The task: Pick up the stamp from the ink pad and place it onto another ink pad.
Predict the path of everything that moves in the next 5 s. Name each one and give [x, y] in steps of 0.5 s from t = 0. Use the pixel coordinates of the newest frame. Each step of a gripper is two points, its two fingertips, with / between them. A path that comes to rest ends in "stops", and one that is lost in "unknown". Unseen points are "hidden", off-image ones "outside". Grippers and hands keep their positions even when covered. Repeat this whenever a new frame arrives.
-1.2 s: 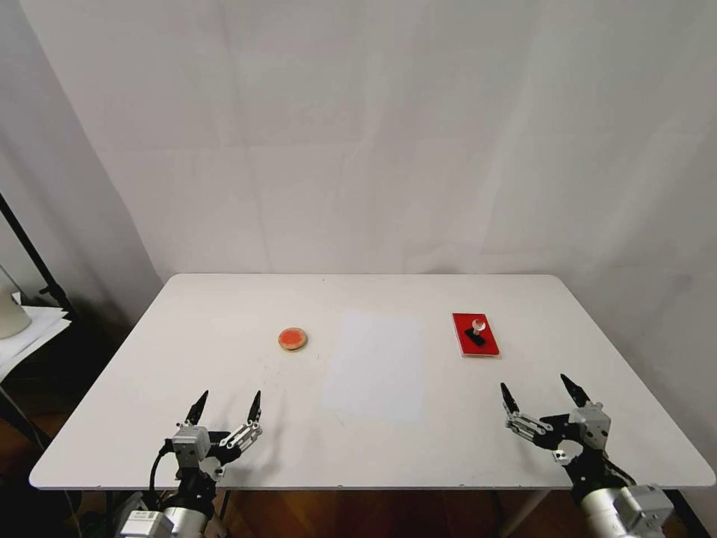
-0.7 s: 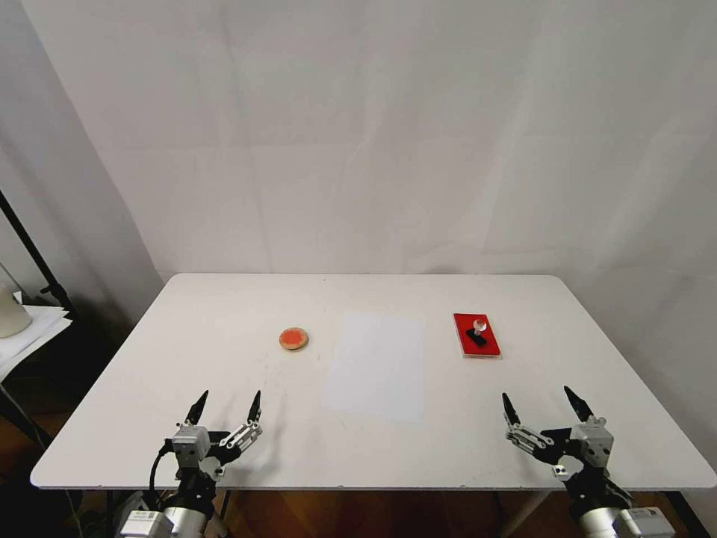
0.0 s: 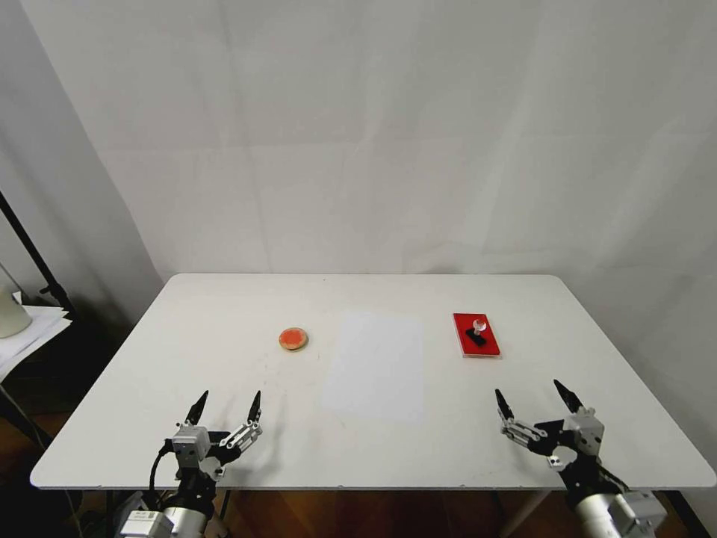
black stamp with clear handle: [477, 333] [478, 333] [478, 333] [477, 332] [476, 327] [475, 322] [420, 321] [386, 335] [383, 332] [325, 324] [291, 325]
robot's right gripper: [558, 378]/[501, 386] [516, 339]/[474, 350] [501, 324]/[462, 332] [497, 324]/[470, 328] [484, 326]/[478, 327] [480, 325]/[477, 326] [413, 308]/[410, 310] [386, 330]/[384, 332] [386, 333]/[384, 335] [323, 313]/[321, 315] [285, 320]/[282, 323]

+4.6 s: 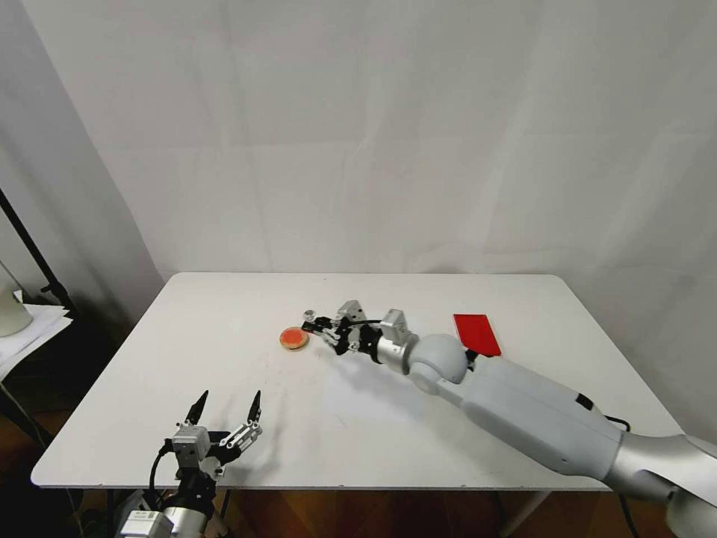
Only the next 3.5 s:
black stamp with clear handle: [310, 323] [286, 326] [288, 329] stops
robot's right gripper: [310, 317]/[307, 320] [285, 320]/[282, 323] [287, 322]/[285, 325] [290, 326]/[287, 328] [296, 319]/[278, 337] [336, 311]/[310, 346] [443, 291]/[406, 321] [544, 348]/[488, 356]

